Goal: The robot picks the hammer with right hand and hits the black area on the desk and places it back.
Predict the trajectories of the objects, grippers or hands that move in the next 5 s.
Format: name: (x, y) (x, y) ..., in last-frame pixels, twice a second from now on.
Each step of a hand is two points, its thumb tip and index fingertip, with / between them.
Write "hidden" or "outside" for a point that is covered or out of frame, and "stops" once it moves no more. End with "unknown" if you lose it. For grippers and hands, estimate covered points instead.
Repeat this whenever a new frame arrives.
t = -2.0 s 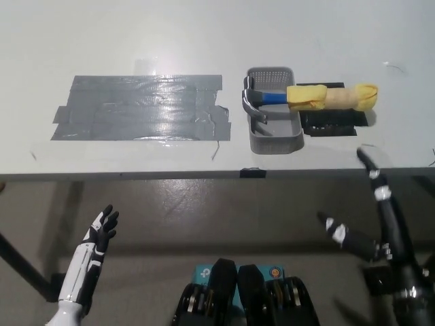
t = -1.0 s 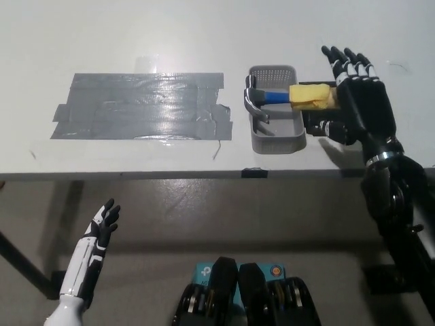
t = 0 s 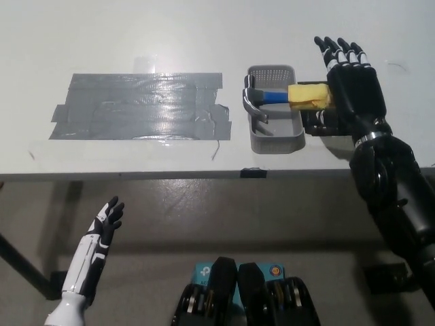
claw hammer with yellow-wrapped blue handle: (311, 98) (311, 98) (311, 98) (313, 97) (315, 96) (319, 82) (343, 51) (380, 42) (398, 40) (393, 64) (396, 56)
left white robot hand: (109, 226)/(116, 197) (111, 222)/(119, 194) (113, 220)/(121, 192) (113, 219)/(122, 190) (113, 215)/(122, 185) (113, 212)/(122, 181) (113, 209)/(123, 178) (113, 206)/(122, 174) stops
right black robot hand: (304, 120)/(317, 39) (306, 124)/(317, 49) (305, 125)/(315, 51) (317, 121)/(320, 72) (325, 118)/(322, 81) (327, 105)/(325, 64) (343, 84)/(354, 43) (378, 78)/(390, 41) (405, 76)/(411, 41) (405, 95)/(404, 62) (408, 89)/(406, 54)

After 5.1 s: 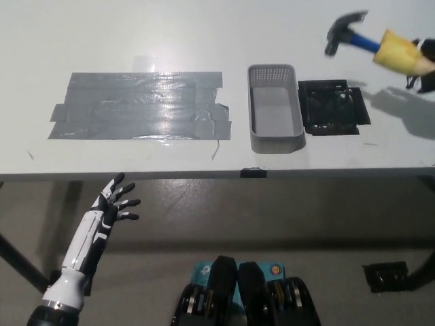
claw hammer with yellow-wrapped blue handle: (397, 53) (404, 30) (399, 63) (396, 85) (405, 34) (393, 59) (383, 93) (382, 96) stops
left white robot hand: (113, 206)/(123, 173) (113, 202)/(123, 169) (113, 201)/(123, 167) (113, 200)/(122, 167) (113, 199)/(122, 165) (111, 209)/(121, 175) (112, 209)/(121, 175) (113, 208)/(121, 174) (113, 206)/(121, 171) (116, 197)/(124, 163) (121, 199)/(128, 166)
right black robot hand: (409, 86)/(408, 50) (416, 67)/(419, 32) (416, 93)/(412, 61) (416, 110)/(408, 81) (419, 66)/(421, 29) (396, 93)/(406, 60) (379, 114)/(389, 79) (373, 99)/(379, 58) (373, 74)/(392, 21) (364, 55)/(395, 13) (317, 168)/(352, 83)

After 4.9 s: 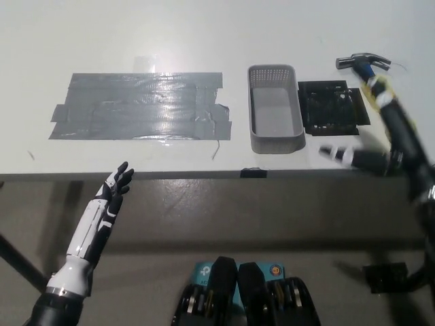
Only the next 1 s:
left white robot hand: (119, 196)/(126, 162) (128, 213)/(137, 179) (126, 236)/(135, 202)
right black robot hand: (321, 149)/(355, 64) (304, 241)/(341, 161) (301, 262)/(337, 200)

